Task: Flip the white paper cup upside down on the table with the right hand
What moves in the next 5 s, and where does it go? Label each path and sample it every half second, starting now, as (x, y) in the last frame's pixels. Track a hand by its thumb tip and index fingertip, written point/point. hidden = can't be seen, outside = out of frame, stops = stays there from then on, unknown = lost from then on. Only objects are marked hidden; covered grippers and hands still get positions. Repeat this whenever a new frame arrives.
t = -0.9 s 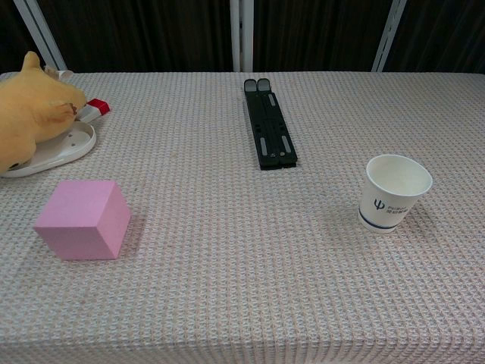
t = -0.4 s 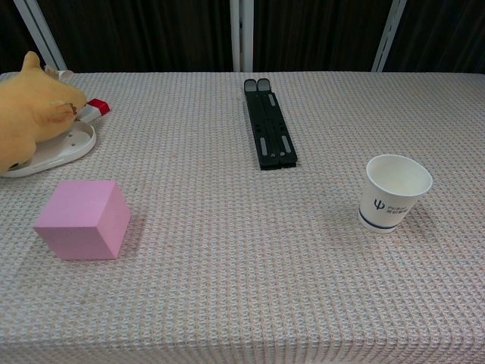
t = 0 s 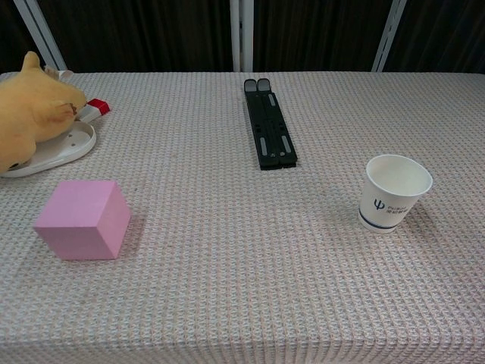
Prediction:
white paper cup: (392, 194) (392, 194) (392, 194) (391, 193) (400, 178) (385, 160) (382, 171) (387, 189) stops
right robot hand: outside (468, 197)/(380, 99) (421, 217)/(336, 138) (398, 220)/(330, 165) (401, 202)/(361, 165) (388, 172)/(367, 137) (388, 175)/(366, 115) (404, 199)/(356, 107) (397, 222)/(321, 149) (391, 230)/(314, 174) (381, 223)/(336, 188)

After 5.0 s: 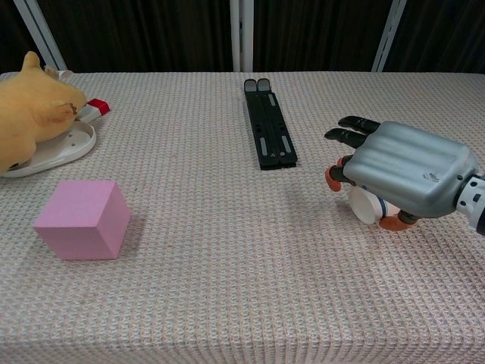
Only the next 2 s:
white paper cup: (389, 190) (377, 164) (371, 146) (375, 173) (377, 190)
right robot hand: (381, 223)/(336, 188) (362, 191)/(339, 155) (373, 140)/(368, 102) (380, 170)/(367, 116) (385, 189)/(367, 124)

